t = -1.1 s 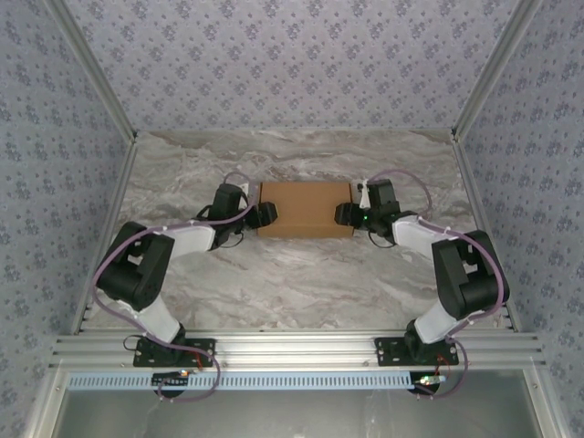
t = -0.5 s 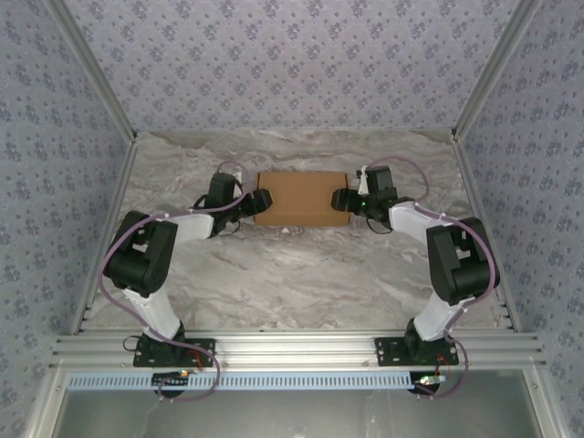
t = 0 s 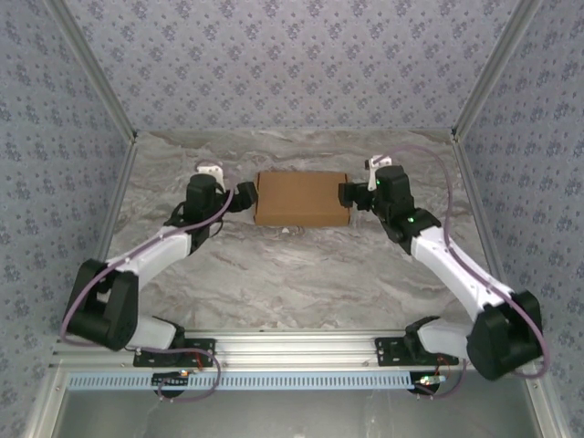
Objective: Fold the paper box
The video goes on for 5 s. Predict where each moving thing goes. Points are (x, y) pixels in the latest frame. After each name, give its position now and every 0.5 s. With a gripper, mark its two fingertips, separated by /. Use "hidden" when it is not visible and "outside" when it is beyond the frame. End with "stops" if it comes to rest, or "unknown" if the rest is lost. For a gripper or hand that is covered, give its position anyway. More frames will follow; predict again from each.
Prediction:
robot's left gripper: (228, 190)/(251, 186) (187, 197)/(220, 193) (157, 209)/(191, 200) (167, 216)/(199, 213) (164, 207)/(196, 205) (167, 213)/(198, 211) stops
robot's right gripper: (346, 185)/(379, 182) (383, 195)/(420, 196) (406, 208)/(441, 215) (406, 212)/(439, 220) (399, 212)/(432, 216) (395, 207)/(427, 210) (390, 210)/(421, 212) stops

